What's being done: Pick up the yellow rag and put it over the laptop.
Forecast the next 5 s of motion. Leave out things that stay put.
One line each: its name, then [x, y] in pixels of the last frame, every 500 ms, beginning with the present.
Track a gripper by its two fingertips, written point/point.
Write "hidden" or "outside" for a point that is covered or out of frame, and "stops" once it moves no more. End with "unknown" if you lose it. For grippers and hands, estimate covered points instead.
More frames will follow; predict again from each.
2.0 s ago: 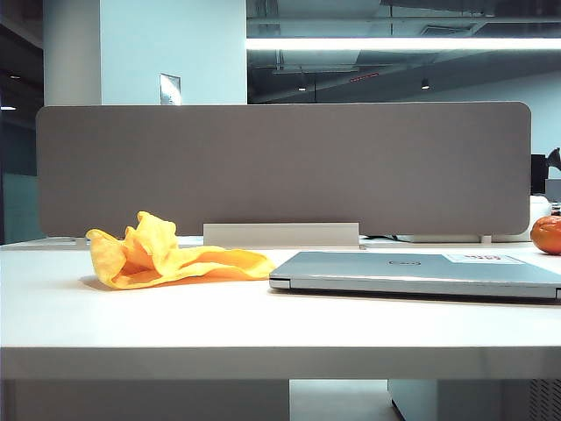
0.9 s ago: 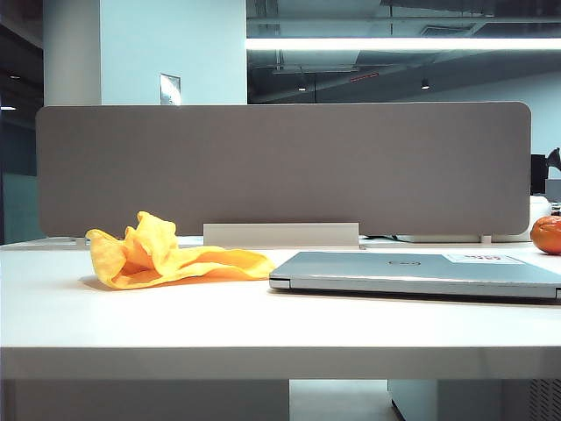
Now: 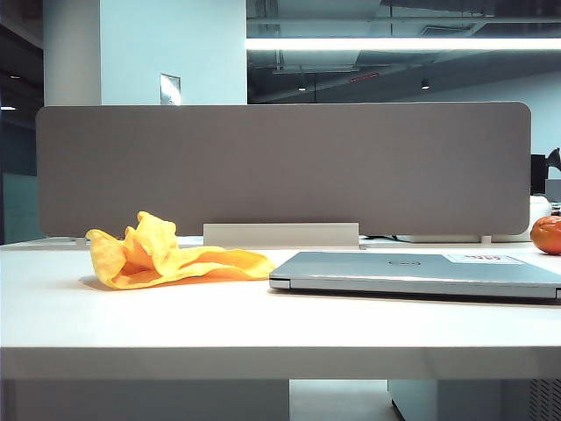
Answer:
yellow rag: [167, 258] [167, 258] [167, 258] [167, 258] [167, 258] [167, 258] [167, 258] [172, 256] [179, 257] [190, 253] [217, 213]
robot's left gripper: outside outside outside outside [21, 160]/[25, 159] [69, 200]/[100, 193] [85, 250]/[144, 231] [114, 249]/[167, 222] [138, 252]/[177, 236] [155, 248]/[161, 246] [188, 156]/[191, 154]

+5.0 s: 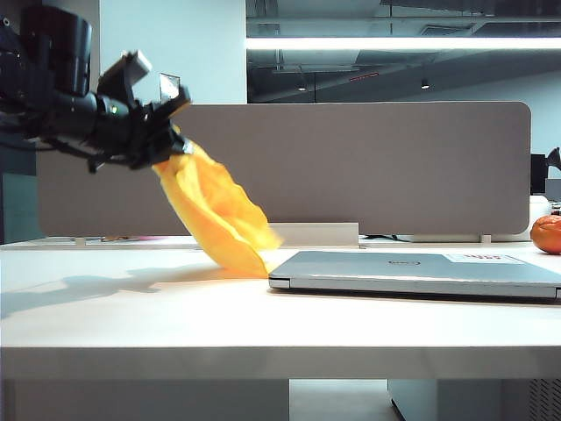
yellow rag: [219, 210] [242, 177] [311, 152] [368, 187] [380, 231] [375, 247] [368, 249] [352, 248] [351, 242] [357, 237] [356, 242]
robot's left gripper: [190, 151]/[192, 149] [245, 83]/[248, 81] [306, 39]/[308, 37] [382, 81]/[385, 79] [368, 180]/[371, 178] [347, 228]/[350, 227] [317, 255]/[355, 252] [303, 245]/[345, 243] [305, 220]/[348, 215] [344, 202]/[387, 196] [310, 228]/[353, 228]

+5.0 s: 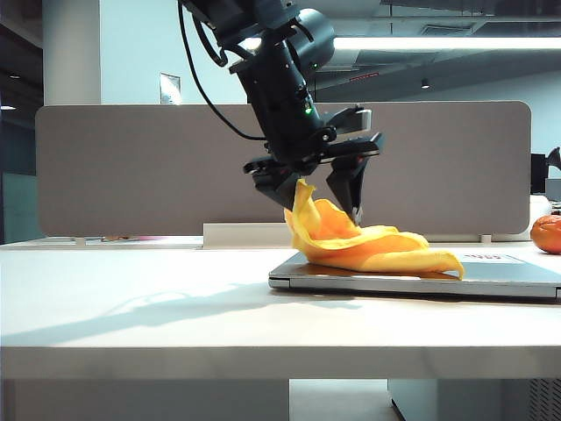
yellow rag: [359, 241] [326, 247] [304, 241] [317, 237] [322, 235] [309, 241] [296, 253] stops
robot's left gripper: [313, 224]/[356, 224] [259, 240]/[301, 251] [252, 211]/[287, 231] [283, 187]/[316, 207] [294, 170]/[329, 189] [311, 145]/[346, 163] [328, 118]/[335, 121] [289, 148]/[291, 149] [216, 110]/[219, 111] [137, 69]/[140, 69] [53, 54]/[56, 54]

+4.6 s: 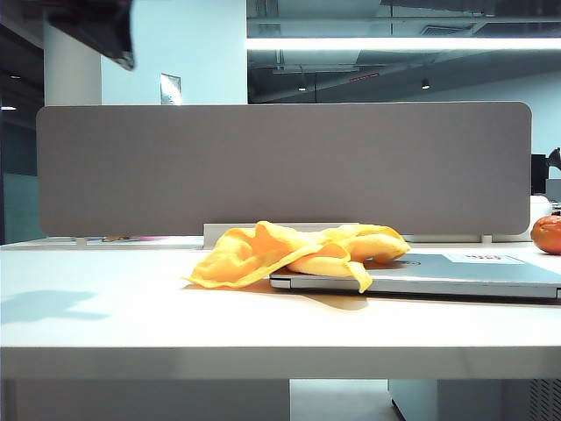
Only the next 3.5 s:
robot's left gripper: [126, 65]/[129, 65] [38, 54]/[42, 54] outside outside outside outside outside outside

